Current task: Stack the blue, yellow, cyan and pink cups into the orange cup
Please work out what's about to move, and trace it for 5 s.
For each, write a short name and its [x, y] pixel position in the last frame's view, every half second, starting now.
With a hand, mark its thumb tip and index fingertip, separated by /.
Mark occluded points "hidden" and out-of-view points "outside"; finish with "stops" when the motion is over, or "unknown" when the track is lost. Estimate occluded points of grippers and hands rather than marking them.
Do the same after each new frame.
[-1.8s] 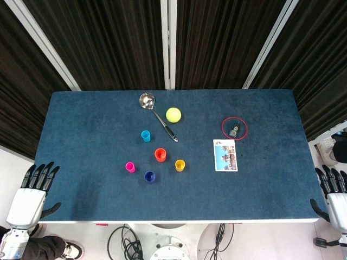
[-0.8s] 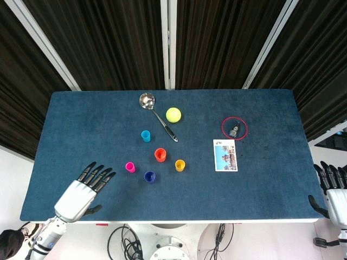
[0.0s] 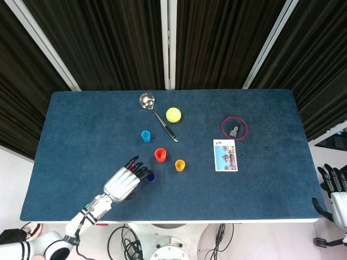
dark blue cup: [150, 177] [150, 177] [150, 177] [150, 177] [151, 177] [155, 159] [158, 154] [159, 153] hidden hidden [160, 154]
left robot hand: [136, 194]/[149, 173] [143, 185]/[156, 170] [145, 184]/[158, 173] [147, 183]/[159, 172] [149, 183]/[160, 171] [152, 166]/[162, 154] [155, 161]/[165, 147] [156, 159]/[166, 145] [159, 163]/[174, 145] [171, 169]/[187, 152] [178, 172]/[191, 160]
right robot hand: [314, 198]/[318, 167] [316, 198]/[320, 167] [317, 198]/[323, 167] [317, 198]/[322, 167] [318, 198]/[323, 167] [318, 198]/[323, 167] [319, 197]/[324, 167] [320, 197]/[325, 166] [320, 197]/[327, 166] [321, 198]/[328, 167] [323, 198]/[329, 167]

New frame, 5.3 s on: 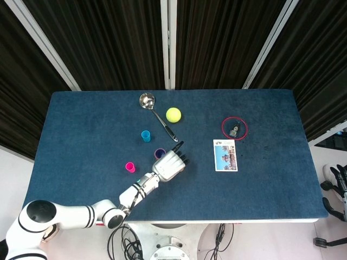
yellow cup: hidden hidden [172, 157] [163, 154] [160, 154] stops
cyan cup: [146, 136] [146, 136] [146, 136] [146, 136] [146, 136] hidden [146, 136] [146, 136] [146, 136] [149, 136] [155, 139]
left robot hand: [177, 171]/[188, 162] [175, 167]/[184, 158] [170, 162]/[181, 151] [160, 159]/[171, 146] [156, 160]/[168, 147] [153, 153]/[169, 131] [145, 144]/[154, 118] [145, 142]/[152, 123] [145, 142]/[151, 127] [147, 141]/[153, 128] [152, 144]/[158, 131]

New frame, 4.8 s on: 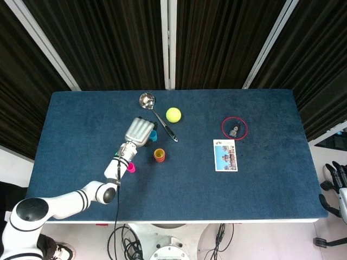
cyan cup: [153, 135] [157, 144] [160, 150] [160, 152] stops
pink cup: [130, 167] hidden hidden hidden [130, 167] [130, 167] [130, 167] [130, 167] [131, 168] [135, 163] [146, 155]
left robot hand: [151, 141]/[156, 127] [155, 150]/[161, 136] [157, 156]/[165, 142] [155, 158]/[164, 142] [145, 163]/[154, 141] [125, 178]/[133, 156] [128, 178]/[138, 158] [127, 174]/[136, 160] [129, 174]/[137, 160] [133, 169]/[140, 155] [145, 161]/[150, 147]
right robot hand: [320, 194]/[326, 164] [320, 196]/[326, 166] [320, 198]/[326, 167] [321, 197]/[326, 166] [317, 195]/[322, 164] [313, 194]/[316, 163] [314, 197]/[318, 166] stops

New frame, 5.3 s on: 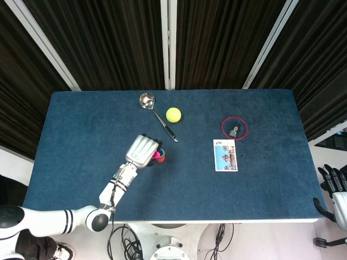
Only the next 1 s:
left robot hand: [155, 161]/[161, 146] [158, 159]/[165, 145] [149, 159]/[159, 135]

